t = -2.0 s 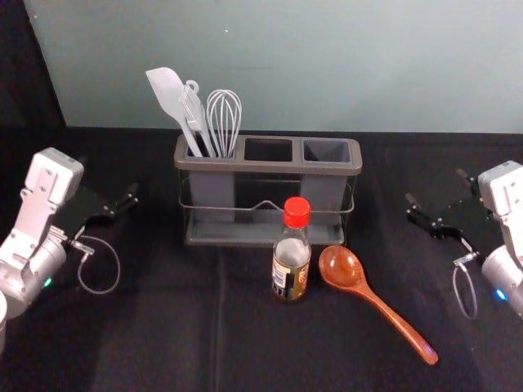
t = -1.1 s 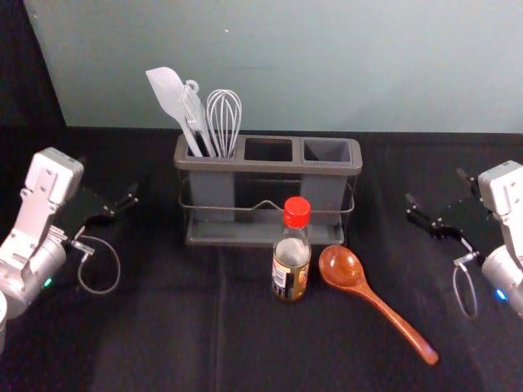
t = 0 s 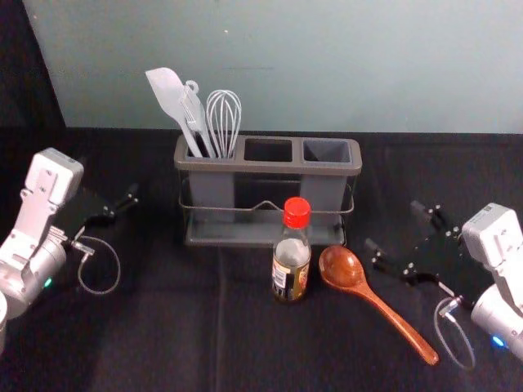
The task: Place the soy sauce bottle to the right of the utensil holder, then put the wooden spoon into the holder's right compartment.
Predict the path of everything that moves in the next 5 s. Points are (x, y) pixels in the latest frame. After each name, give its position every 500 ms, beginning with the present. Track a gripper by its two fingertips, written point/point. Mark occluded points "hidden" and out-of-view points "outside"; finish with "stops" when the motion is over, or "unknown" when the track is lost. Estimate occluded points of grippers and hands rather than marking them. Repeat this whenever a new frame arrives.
soy sauce bottle with red cap: (292, 252) (292, 252) (292, 252) (292, 252) (292, 252) (293, 250) (296, 242) (319, 228) (355, 216) (394, 208) (404, 200)
robot's right gripper: (369, 245)/(411, 209) (315, 251)/(354, 210) (280, 230)/(317, 192) (262, 222)/(299, 185) (262, 221)/(296, 187) (271, 213)/(290, 195) (279, 204)/(294, 189) (294, 187)/(310, 172) (348, 174)/(365, 161) (395, 169)/(413, 157) (399, 158)/(417, 148)

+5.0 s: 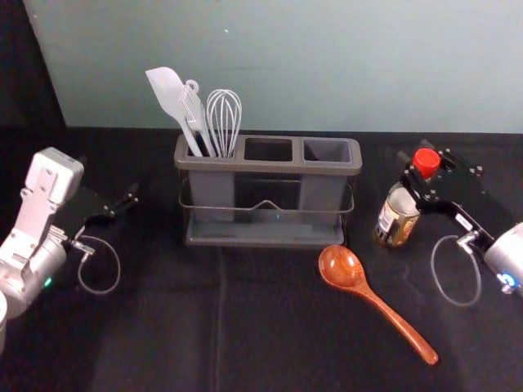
soy sauce bottle with red cap: (405, 200) (389, 193) (380, 189) (376, 185) (371, 181) stops
robot's right gripper: (399, 159)/(418, 149) (383, 149)/(400, 141) (376, 148)/(393, 141) (373, 145)/(390, 137) (366, 144)/(395, 132) (374, 130)/(421, 108) (356, 189)/(401, 160) (335, 242)/(376, 211) (333, 244)/(374, 213) (334, 243)/(375, 212) (332, 268)/(371, 235)

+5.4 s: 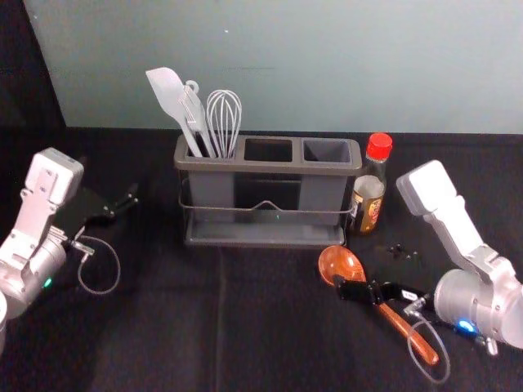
wooden spoon: (370, 296) (370, 296) (370, 296) (370, 296) (370, 296) (370, 296) (370, 296) (371, 296) (370, 291) (370, 262) (374, 212)
robot's right gripper: (337, 283)/(377, 254) (322, 280)/(361, 252) (320, 280)/(360, 252) (319, 279)/(358, 253) (318, 280)/(357, 254) (317, 281)/(355, 255) (315, 280)/(354, 254) (318, 277)/(350, 255) (315, 275)/(348, 249) (307, 245)/(342, 216) (328, 170)/(372, 136)

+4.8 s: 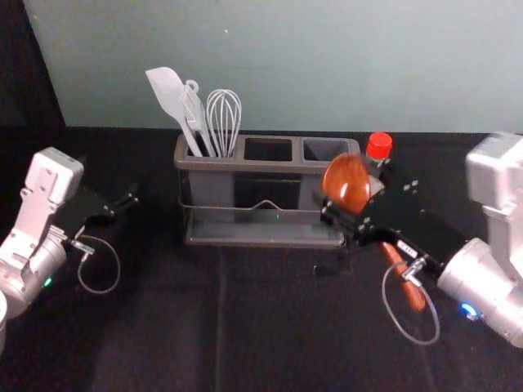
wooden spoon: (370, 222) (380, 198) (382, 193) (368, 176) (346, 147) (323, 96) (312, 65) (304, 68) (310, 100) (319, 127) (317, 142)
robot's right gripper: (316, 195)/(356, 163) (332, 163)/(378, 129) (333, 162)/(378, 129) (332, 162)/(378, 129) (297, 116)/(341, 83) (274, 61)/(317, 30) (265, 29)/outside (257, 36)/(299, 6) (266, 71)/(307, 42) (279, 95)/(319, 69) (290, 101)/(331, 79)

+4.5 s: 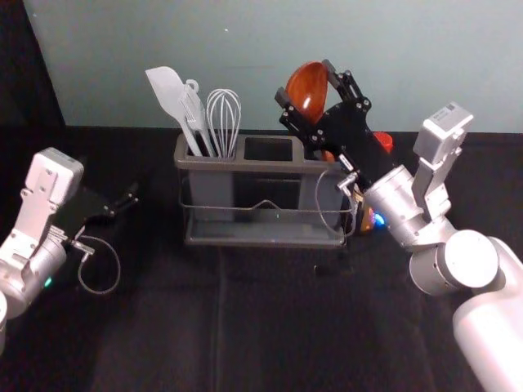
wooden spoon: (319, 127) (317, 142) (315, 156) stops
robot's right gripper: (279, 95)/(319, 69) (290, 101)/(331, 79) (291, 102)/(341, 77) (292, 101)/(342, 75) (332, 58)/(389, 32) (434, 30)/(501, 10) (439, 99)/(498, 91) (421, 154)/(474, 142) (413, 169)/(464, 155) stops

